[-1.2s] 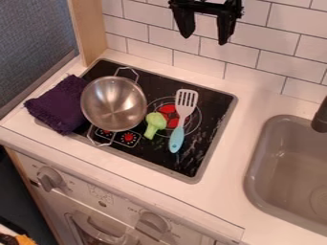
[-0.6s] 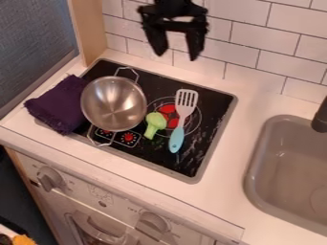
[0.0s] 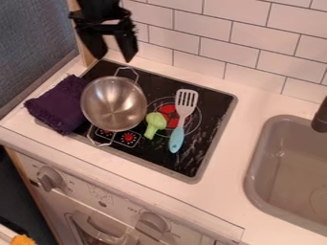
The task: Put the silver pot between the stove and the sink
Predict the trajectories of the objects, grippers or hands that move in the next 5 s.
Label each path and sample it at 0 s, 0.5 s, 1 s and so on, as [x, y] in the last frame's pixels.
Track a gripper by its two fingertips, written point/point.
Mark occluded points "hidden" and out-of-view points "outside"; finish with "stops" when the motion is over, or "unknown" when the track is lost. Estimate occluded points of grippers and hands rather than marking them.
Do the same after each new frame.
silver pot: [114, 104] [114, 104] [114, 104] [115, 105] [118, 106] [119, 103] [137, 81] [198, 68] [238, 88] [253, 102] [251, 105]
black robot gripper: [100, 58]/[129, 61] [79, 74]/[108, 78] [77, 88]/[104, 92] [85, 96]/[107, 102] [92, 101]/[98, 103] [92, 100]/[97, 102] [108, 83]/[112, 84] [166, 72]/[170, 72] [207, 88]/[212, 88] [224, 102]/[229, 102] [223, 106]/[228, 106]

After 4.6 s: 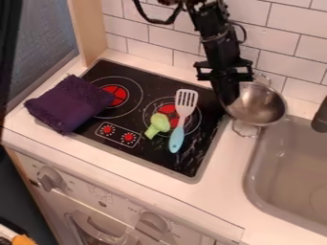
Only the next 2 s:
black robot gripper: [225, 104]/[229, 104] [222, 106]/[227, 107] [211, 104]/[237, 108] [200, 87]/[230, 90] [194, 77]/[225, 79]

